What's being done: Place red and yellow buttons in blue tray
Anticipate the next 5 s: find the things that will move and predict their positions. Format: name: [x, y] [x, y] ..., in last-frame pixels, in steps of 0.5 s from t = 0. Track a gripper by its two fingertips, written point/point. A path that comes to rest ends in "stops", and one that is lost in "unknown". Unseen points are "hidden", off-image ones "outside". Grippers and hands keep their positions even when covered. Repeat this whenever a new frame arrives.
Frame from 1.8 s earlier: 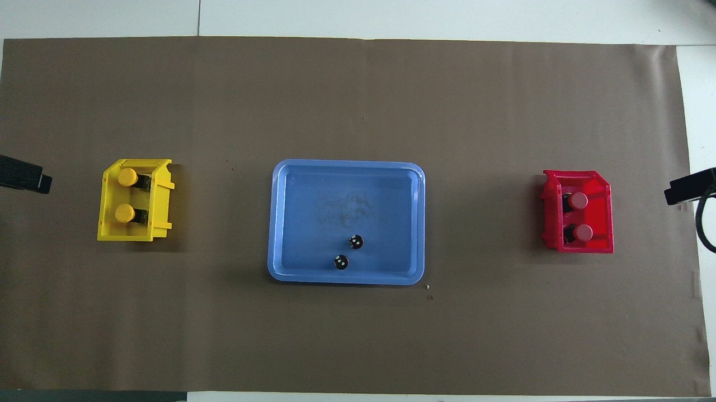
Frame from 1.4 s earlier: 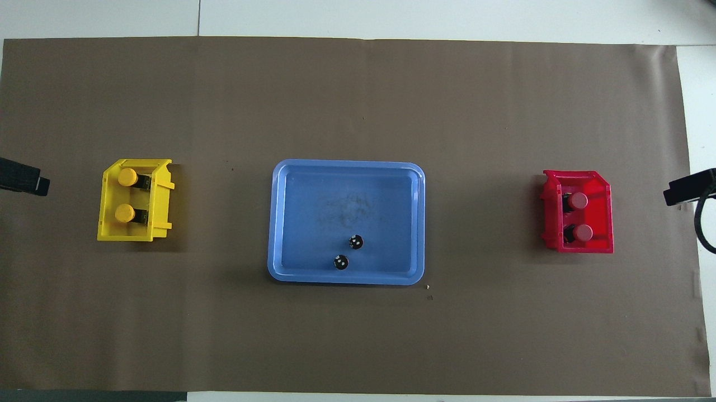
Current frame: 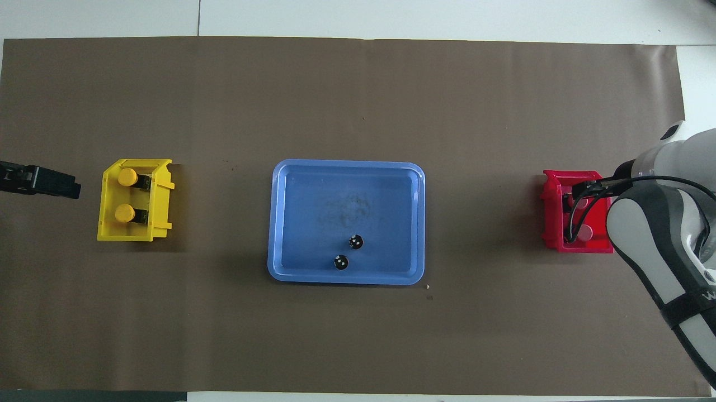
red push button: [575, 201] [575, 201] [575, 201] [575, 201] hidden [418, 176] hidden hidden hidden [357, 205] [357, 205]
yellow push button: [133, 179] [133, 179] [133, 179] [133, 179] [133, 179] [133, 179] [133, 179] [133, 179] [133, 179] [131, 178] [171, 171]
robot's left gripper: [71, 190]/[11, 185] [70, 185]/[8, 189] [72, 185]/[10, 189] [73, 185]/[11, 189] [73, 186]/[11, 190] [80, 170]/[30, 175] [117, 159]/[78, 163] [133, 167]/[97, 170] [143, 173]/[107, 176] [144, 176]/[118, 179] [129, 151]/[107, 154]
robot's right gripper: [606, 190]/[576, 193] [598, 192]/[569, 195] [594, 197]/[566, 200] [586, 200]/[567, 202] [612, 182]/[593, 186] [526, 154]/[503, 157] [386, 185]/[366, 184] [365, 203]/[347, 203] [375, 201]/[344, 201] [490, 172]/[449, 173] [602, 208]/[566, 212]

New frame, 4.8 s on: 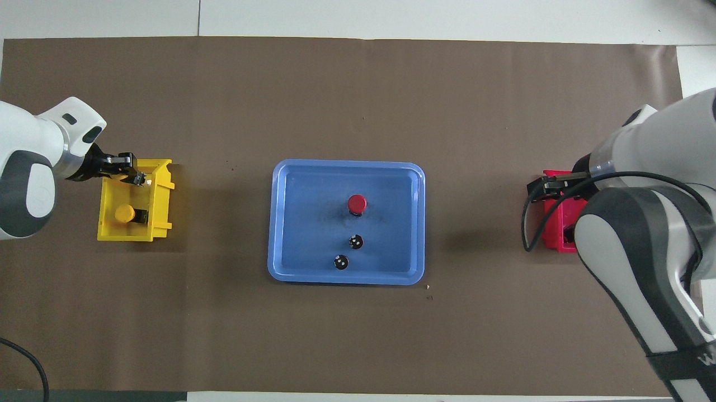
yellow push button: [130, 176] [221, 167] [316, 195] [324, 205] stops
yellow push button: [131, 214] [131, 214] [131, 214] [131, 214] [131, 214] [131, 214] [131, 214] [131, 214] [131, 213] [77, 188] [211, 200]
robot's left gripper: [130, 170]/[111, 172] [238, 160]/[218, 165] [317, 191]/[300, 196] [330, 192]/[298, 201] [173, 160]/[127, 167] [129, 178]/[94, 180] [130, 196]/[100, 197] [136, 207]/[107, 209] [137, 212]/[120, 213] [83, 183]/[63, 186] [222, 196]/[203, 200]
robot's right gripper: [575, 194]/[535, 196] [600, 213]/[566, 217] [599, 210]/[567, 216] [596, 219]/[567, 225] [597, 222]/[569, 228] [593, 227]/[565, 233] [590, 225]/[572, 229] [590, 182]/[569, 187] [438, 178]/[418, 179] [411, 194]/[393, 195] [412, 200]/[394, 200]

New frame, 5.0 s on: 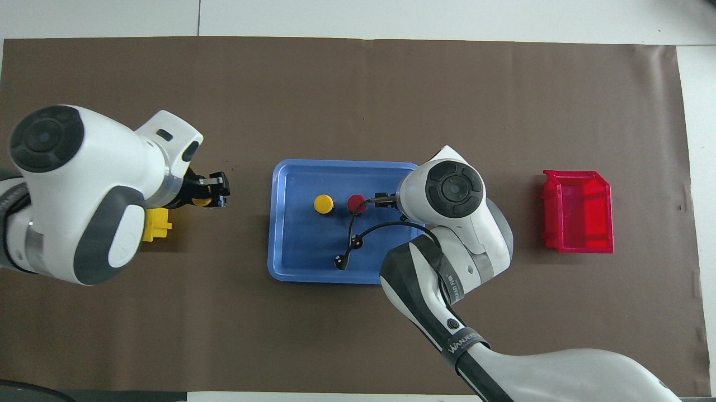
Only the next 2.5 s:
yellow push button: [207, 199] [279, 217] [294, 214] [289, 211] stops
robot's left gripper: [215, 194]/[196, 198] [288, 216]/[272, 221] [299, 210]/[283, 215] [297, 205]/[279, 211] [294, 188]/[252, 198] [209, 145]/[157, 155]
robot's right gripper: [412, 200]/[394, 200] [430, 187]/[388, 187] [571, 164]/[519, 159] outside/[666, 203] outside/[676, 195] outside/[671, 193]

